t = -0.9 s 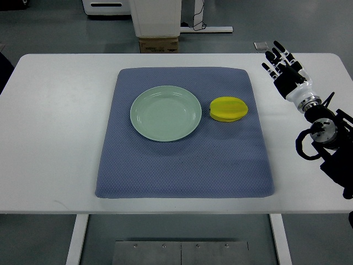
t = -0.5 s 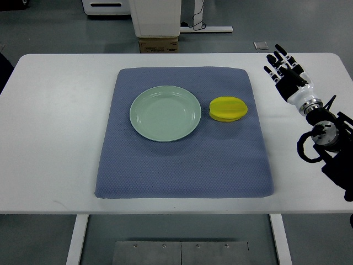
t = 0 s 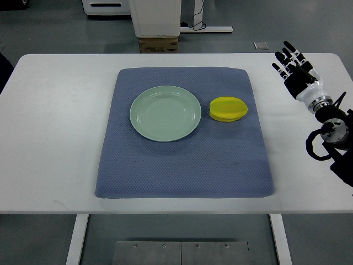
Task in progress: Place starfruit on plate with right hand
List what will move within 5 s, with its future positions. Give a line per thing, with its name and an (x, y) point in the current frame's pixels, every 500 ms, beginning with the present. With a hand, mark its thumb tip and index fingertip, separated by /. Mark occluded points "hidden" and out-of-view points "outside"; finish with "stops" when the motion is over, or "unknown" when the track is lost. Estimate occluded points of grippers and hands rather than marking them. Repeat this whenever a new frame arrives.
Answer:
yellow starfruit: (229, 109) (229, 109) (229, 109) (229, 109) (229, 109) (229, 109) (229, 109) (230, 112) (230, 107) (235, 83) (221, 71)
black and white robot hand: (277, 53)/(285, 42) (263, 59)/(269, 39) (249, 86)/(251, 57) (234, 111)/(229, 78) (228, 118)/(221, 87) (228, 121)/(221, 91) (228, 123)/(220, 96) (228, 121)/(220, 99) (226, 115)/(220, 94) (231, 90)/(227, 69) (218, 79)/(213, 57)

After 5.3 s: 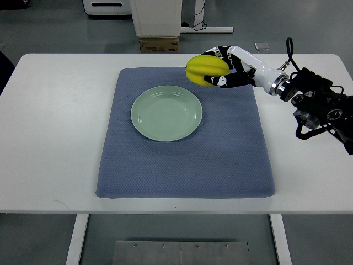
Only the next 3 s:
yellow starfruit: (207, 70) (177, 84) (174, 95) (178, 100) (179, 105) stops
black and white robot hand: (204, 78)/(199, 56) (175, 92)/(169, 70) (171, 102)/(167, 81) (175, 109)/(171, 86) (176, 120)/(172, 89) (174, 106)/(170, 74) (183, 89)/(189, 62)

